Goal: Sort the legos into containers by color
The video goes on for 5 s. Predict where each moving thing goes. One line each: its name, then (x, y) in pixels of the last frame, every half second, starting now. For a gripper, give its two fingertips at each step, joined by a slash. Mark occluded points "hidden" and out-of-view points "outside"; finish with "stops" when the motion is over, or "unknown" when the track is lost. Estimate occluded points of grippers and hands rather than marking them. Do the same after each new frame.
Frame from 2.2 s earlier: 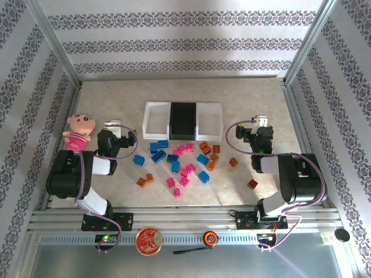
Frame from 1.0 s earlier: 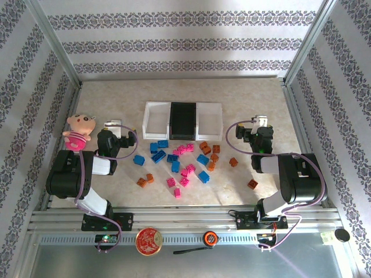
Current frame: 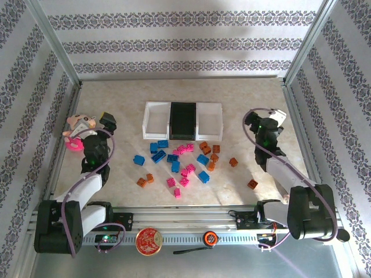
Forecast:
orange lego brick: (233, 162) (233, 162) (233, 162) (233, 162) hidden hidden hidden (202, 123) stops
robot's left gripper: (91, 125)/(104, 113) (105, 130)/(110, 119) (120, 138)/(124, 125) (127, 146)/(129, 131) (134, 138)/(132, 125) (122, 118)/(126, 109) (109, 128)/(120, 116) (109, 132)/(119, 123) (115, 136)/(125, 126) (128, 159)/(145, 156) (133, 159)/(145, 159)
robot's right gripper: (254, 112)/(272, 122) (234, 133)/(251, 143) (230, 154)/(244, 160) (226, 157)/(237, 161) (227, 159)/(232, 161) (216, 140)/(221, 141) (202, 118)/(207, 119) (198, 114)/(217, 116) (205, 126)/(221, 129) stops

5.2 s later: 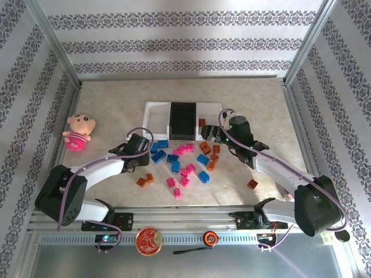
orange lego brick: (252, 184) (252, 184) (252, 184) (252, 184) (252, 184) (252, 184) (249, 183) (246, 182) (240, 181) (231, 171) hidden
robot's left gripper: (136, 158)/(145, 158) (143, 143)/(152, 142) (155, 121)/(163, 120) (154, 120)/(170, 117) (145, 138)/(163, 135) (143, 134)/(161, 131) (143, 135)/(161, 132) (143, 135)/(161, 132) (143, 136)/(161, 133) (143, 136)/(161, 133) (140, 141)/(158, 137)
robot's right gripper: (204, 128)/(221, 130) (203, 129)/(220, 131) (202, 141)/(219, 141) (211, 153)/(229, 154) (237, 161)/(255, 170) (246, 176)/(262, 184) (242, 177)/(254, 182) (241, 177)/(253, 182) (235, 177)/(244, 180) (228, 167)/(233, 169) (205, 119)/(209, 120)

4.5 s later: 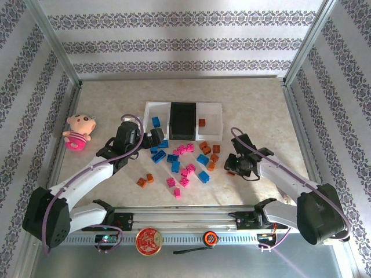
orange lego brick: (231, 171) hidden hidden hidden (210, 126) stops
orange lego brick: (150, 178) (150, 178) (150, 178) (150, 178) (150, 178) hidden hidden hidden (203, 128) stops
orange lego brick: (141, 182) (141, 182) (141, 182) (141, 182) (141, 184) (136, 194) (134, 200) stops
robot's left gripper: (143, 136)/(161, 133) (140, 140)/(158, 137) (138, 152)/(157, 149) (143, 171)/(155, 171) (145, 175)/(155, 175) (155, 175)/(160, 176) (187, 133)/(192, 134) (208, 116)/(212, 116) (198, 112)/(216, 113) (152, 122)/(172, 121) (130, 143)/(151, 142)
robot's right gripper: (228, 168)/(233, 170) (205, 119)/(210, 120) (198, 113)/(211, 114) (195, 129)/(210, 128) (198, 132)/(214, 130) (201, 133)/(217, 131) (210, 142)/(225, 142) (213, 151)/(227, 152) (201, 174)/(214, 171) (198, 179)/(208, 176) (194, 169)/(199, 167)

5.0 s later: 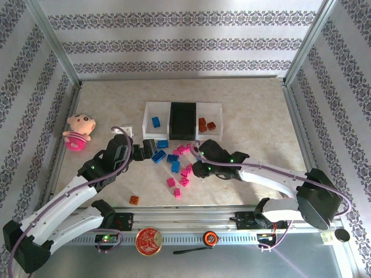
orange lego brick: (134, 200) (134, 200) (134, 200) (134, 200) hidden hidden hidden hidden hidden (211, 118) (211, 118)
robot's left gripper: (130, 142)/(151, 142) (126, 157)/(147, 154) (126, 168)/(146, 164) (128, 188)/(147, 186) (127, 204)/(138, 203) (134, 199)/(140, 199) (172, 168)/(177, 169) (201, 122)/(206, 122) (207, 113)/(218, 114) (188, 112)/(207, 113) (162, 146)/(180, 148)
robot's right gripper: (195, 169)/(200, 167) (152, 123)/(157, 121) (148, 119)/(160, 116) (164, 134)/(177, 131) (172, 136)/(185, 134) (179, 138)/(191, 136) (204, 137)/(217, 137) (215, 144)/(228, 145) (215, 148)/(229, 149) (209, 156)/(223, 158) (205, 163)/(217, 164)

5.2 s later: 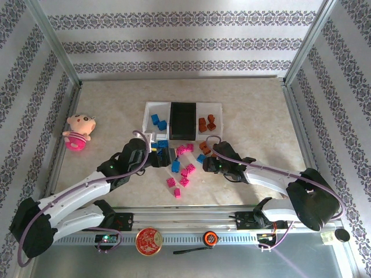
robot's left gripper: (157, 150)/(174, 151) (154, 153)/(171, 154) (149, 153)/(167, 154) (145, 156)/(164, 157) (141, 160)/(160, 161) (156, 165)/(172, 169) (168, 187)/(181, 195) (172, 189)/(182, 197) (174, 189)/(180, 193) (169, 169)/(175, 171) (175, 126)/(180, 126)
robot's right gripper: (206, 164)/(216, 165) (210, 167)/(218, 167) (209, 160)/(212, 160) (202, 119)/(206, 119) (198, 116)/(209, 115) (198, 131)/(209, 130) (205, 142)/(216, 141) (208, 140)/(220, 140) (209, 141)/(220, 141) stops

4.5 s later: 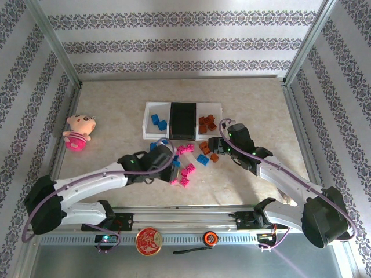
pink lego brick: (184, 181) (184, 181) (184, 181) (184, 181) hidden hidden hidden hidden hidden (184, 130) (184, 131)
robot's left gripper: (170, 170)/(176, 172) (174, 126)/(180, 127) (181, 113)/(191, 114) (164, 118)/(183, 118) (144, 142)/(163, 141) (141, 145)/(160, 144) (138, 149)/(157, 148) (136, 155)/(154, 153) (137, 157)/(155, 155) (141, 160)/(159, 159) (158, 172)/(175, 177)
robot's right gripper: (211, 141)/(222, 141) (211, 143)/(222, 143) (205, 155)/(217, 154) (189, 178)/(199, 174) (178, 186)/(188, 178) (182, 187)/(187, 182) (187, 179)/(191, 175) (181, 137)/(186, 136) (176, 123)/(185, 122) (176, 119)/(195, 115) (192, 132)/(209, 130)

